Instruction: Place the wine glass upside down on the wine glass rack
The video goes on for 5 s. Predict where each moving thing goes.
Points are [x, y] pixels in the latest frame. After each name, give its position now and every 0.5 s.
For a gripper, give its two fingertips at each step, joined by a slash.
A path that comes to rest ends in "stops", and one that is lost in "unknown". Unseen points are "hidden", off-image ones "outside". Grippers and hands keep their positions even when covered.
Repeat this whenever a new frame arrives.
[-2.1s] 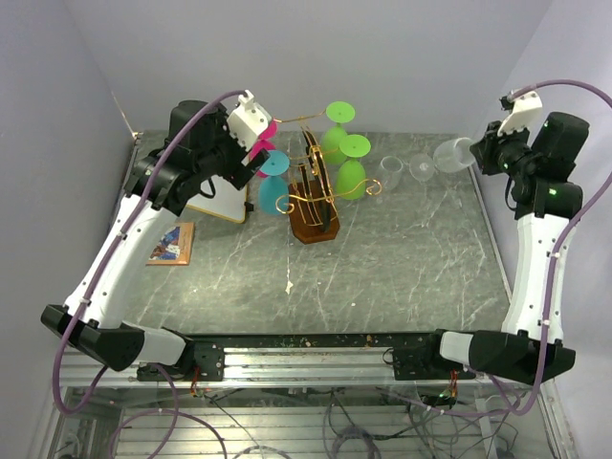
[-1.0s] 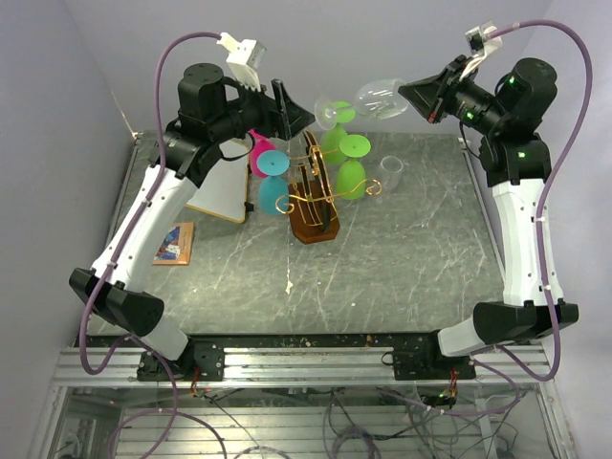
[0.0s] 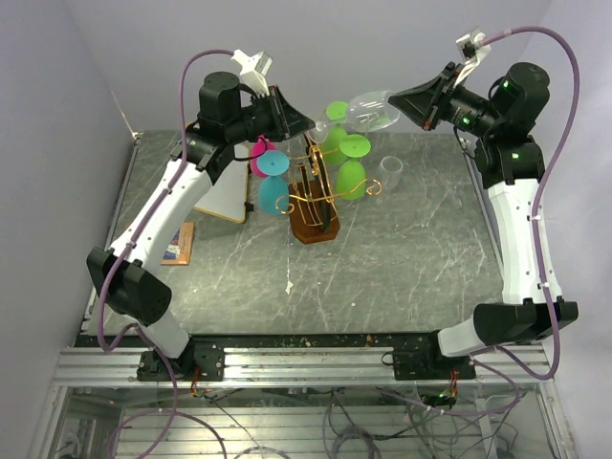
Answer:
clear wine glass: [360, 115] [344, 123] [321, 130] [313, 189] [317, 234] [311, 243] [306, 232] [301, 225] [296, 223] [290, 222] [285, 224]
robot's left gripper: [314, 125]/[315, 125] [300, 122]/[300, 122] [275, 115]/[275, 115] [279, 148]/[279, 148] [303, 184]/[303, 184] [304, 200]/[304, 200] [300, 193]/[300, 193] [295, 191]/[295, 191] [291, 190]/[291, 190] [288, 189]/[288, 189] [284, 192]/[284, 192]
robot's right gripper: [390, 97]/[391, 96] [383, 114]/[387, 108] [387, 119]/[399, 105] [421, 113]/[437, 102] [425, 120]/[441, 109] [432, 128]/[449, 120] stops

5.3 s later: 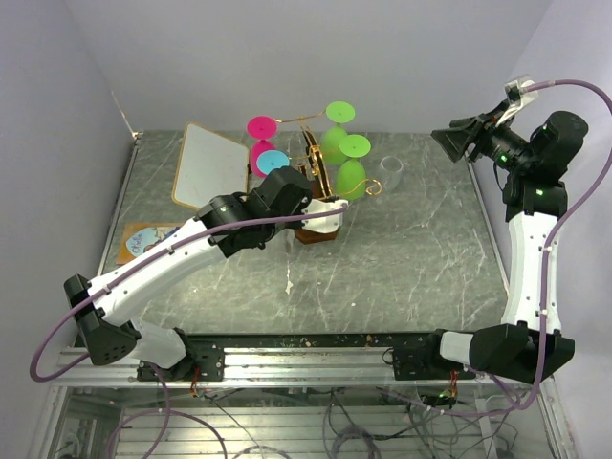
robot's left gripper: [282, 195]/[282, 195] [283, 198]/[283, 198] [285, 200]/[285, 200] [290, 200]/[290, 200] [292, 203]/[292, 205] [294, 206]/[294, 213] [296, 208]/[296, 220] [295, 206]/[295, 221] [295, 190]/[297, 229] [282, 176]/[289, 217] [276, 172]/[284, 213]
robot's right gripper: [434, 131]/[450, 122] [432, 133]/[453, 123] [432, 133]/[459, 121] [431, 134]/[458, 122] [431, 136]/[457, 124] [430, 138]/[456, 126] [430, 139]/[456, 128] [430, 139]/[456, 128] [426, 148]/[451, 140] [406, 147]/[428, 141] [399, 157]/[412, 153]

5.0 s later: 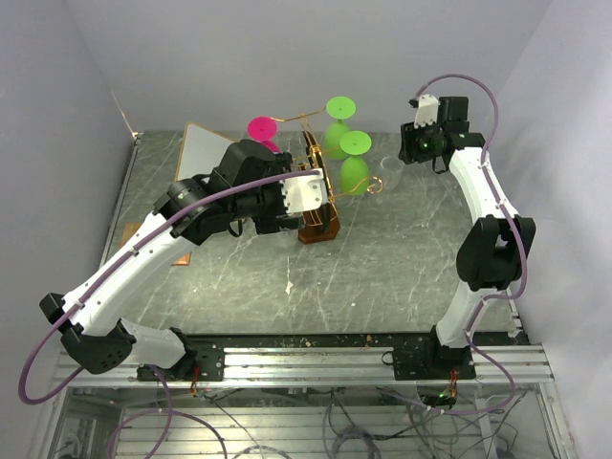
clear wine glass: [388, 177] [388, 177] [399, 175] [419, 156] [417, 138] [393, 129] [370, 121] [360, 123] [355, 127] [353, 127] [346, 134]
robot's left gripper: [276, 173]/[284, 213] [273, 171]/[282, 211] [272, 172]/[282, 212] [256, 154]/[276, 190] [245, 127]/[278, 152] [272, 122]/[302, 140] [280, 132]/[301, 135] [292, 132]/[307, 132] [300, 135]/[307, 135] [306, 140]/[310, 139] [302, 138]/[302, 138]
robot's right gripper: [400, 157]/[412, 153] [396, 163]/[403, 160] [401, 164]/[402, 163] [453, 140]/[455, 139] [442, 107]/[444, 106] [410, 94]/[412, 93] [396, 98]/[397, 96] [387, 103]/[388, 102] [381, 106]/[382, 105] [379, 108]/[380, 106] [374, 117]/[379, 110]

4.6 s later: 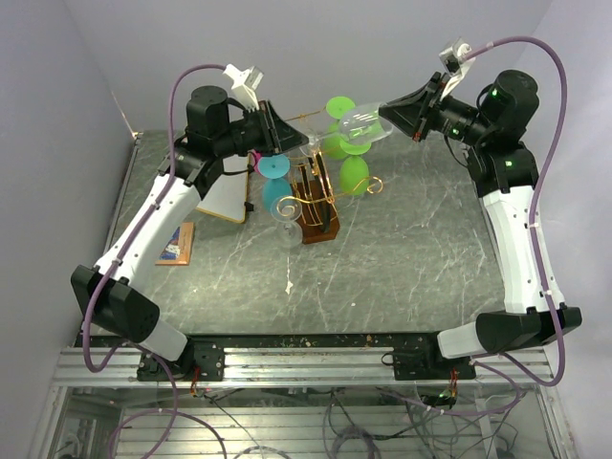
clear wine glass: [353, 127] [344, 136] [326, 130] [334, 153] [347, 185] [357, 219] [360, 217] [362, 207] [366, 204] [368, 201] [370, 200]
robot's left gripper: [306, 141]/[309, 141] [300, 138]/[300, 138] [275, 127]/[275, 127] [286, 124]/[286, 124] [314, 143]/[314, 143] [345, 175]/[345, 175] [358, 191]/[358, 191] [361, 186]/[361, 186] [366, 188]/[366, 188] [371, 184]/[371, 184] [376, 185]/[376, 185]
robot's right gripper: [378, 108]/[380, 107] [373, 119]/[380, 110] [388, 124]/[406, 104] [435, 107]/[463, 97] [442, 113]/[470, 106] [439, 117]/[466, 110] [437, 118]/[463, 111] [435, 120]/[460, 112] [434, 121]/[459, 113] [432, 125]/[457, 116] [432, 127]/[457, 118]

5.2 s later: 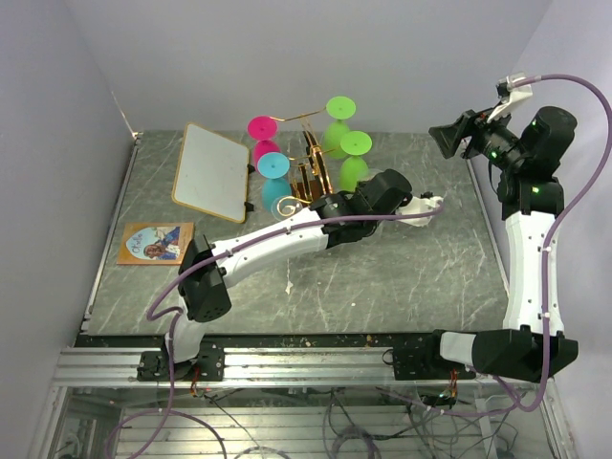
clear wine glass: [370, 200] [370, 201] [370, 203] [370, 205] [369, 207] [369, 209] stops
robot's left gripper: [376, 186]/[376, 186] [376, 186]/[376, 186] [379, 187]/[379, 187] [378, 187]/[378, 187] [383, 185]/[383, 185] [384, 190]/[384, 190] [379, 192]/[379, 192] [377, 195]/[376, 198] [375, 196]/[374, 205] [359, 193]/[356, 224] [254, 157]/[274, 192]
robot's right gripper: [432, 128]/[456, 120] [433, 127]/[457, 119] [434, 127]/[458, 119] [437, 128]/[462, 119] [440, 127]/[465, 119] [440, 129]/[465, 120] [440, 129]/[466, 121] [439, 132]/[465, 124] [441, 131]/[466, 123] [446, 136]/[474, 128] [417, 175]/[441, 164]

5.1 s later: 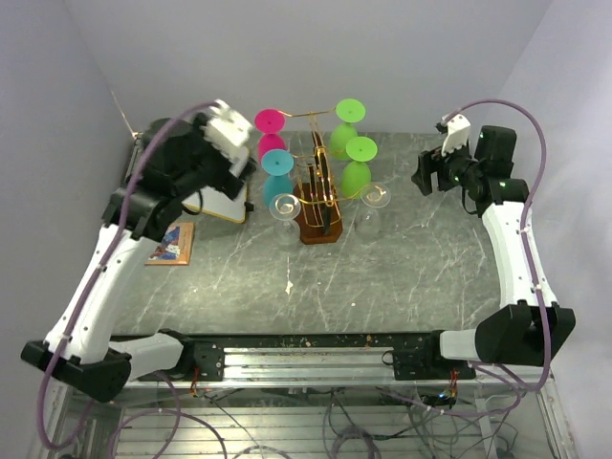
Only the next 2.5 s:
robot's left gripper: [219, 142]/[250, 170] [126, 158]/[172, 159] [115, 169]/[161, 166] [111, 171]/[158, 169] [106, 178]/[154, 176] [104, 182]/[152, 180]
robot's right gripper: [414, 177]/[439, 166] [436, 165]/[476, 156] [443, 174]/[487, 166] [455, 177]/[500, 170] [457, 182]/[503, 175] [459, 185]/[505, 180]

